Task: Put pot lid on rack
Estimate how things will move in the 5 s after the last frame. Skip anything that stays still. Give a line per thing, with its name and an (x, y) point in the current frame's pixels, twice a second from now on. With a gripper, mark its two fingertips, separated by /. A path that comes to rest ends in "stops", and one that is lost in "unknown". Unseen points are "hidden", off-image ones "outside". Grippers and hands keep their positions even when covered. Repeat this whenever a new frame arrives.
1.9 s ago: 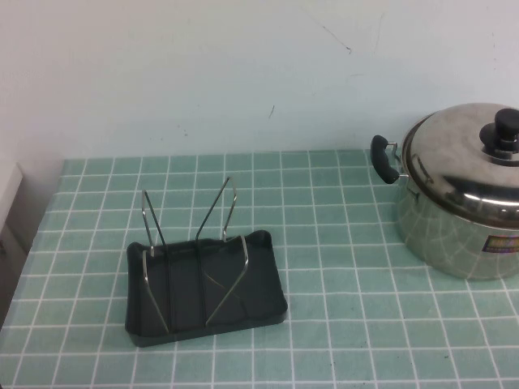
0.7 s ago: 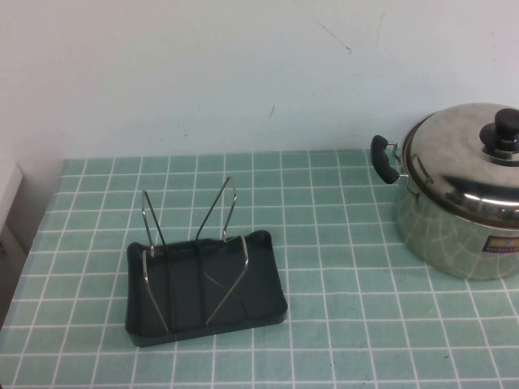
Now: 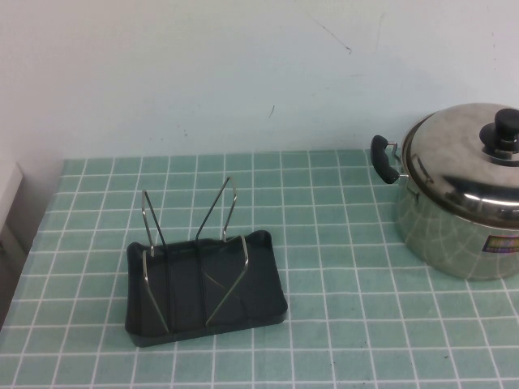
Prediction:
steel pot lid with black knob: (483, 165) (483, 165) (483, 165) (483, 165) (483, 165) (483, 165) (483, 78) (292, 135) (179, 206) (157, 228) (131, 177)
robot's left gripper: outside outside outside (61, 136)/(61, 136) (59, 149)/(59, 149) (60, 150)/(60, 150) (101, 170)/(102, 170) (129, 194)/(89, 156) (139, 213)/(128, 194) (140, 210)/(134, 201) (105, 144)/(108, 135)
robot's right gripper: outside outside outside outside (475, 136)/outside (483, 135)/(509, 127) (516, 42)/outside (331, 97)/(352, 53) (209, 177)/(230, 120) (205, 190)/(232, 96) outside

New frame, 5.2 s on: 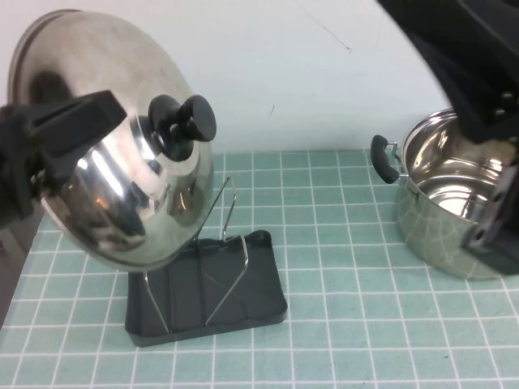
steel pot lid with black knob: (115, 141) (141, 169) (168, 197) (194, 225) stops
robot's left gripper: (112, 113)/(118, 103) (176, 170)/(186, 163) (212, 214)/(225, 211) (194, 200)/(247, 198) (174, 137)/(235, 139) (66, 32)/(76, 35) (27, 192)/(28, 192) (67, 300)/(67, 300) (74, 339)/(75, 339) (74, 342)/(75, 342) (10, 375)/(10, 375)

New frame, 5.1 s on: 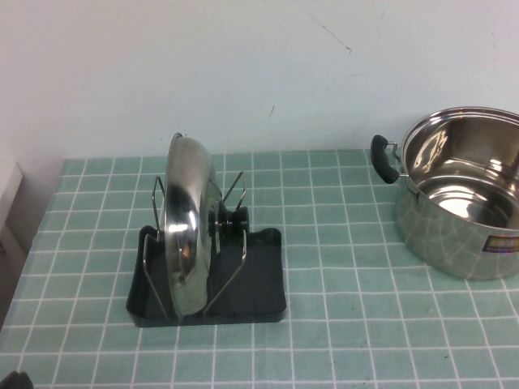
robot's left gripper: (11, 387)/(12, 387) outside outside outside outside outside outside stops

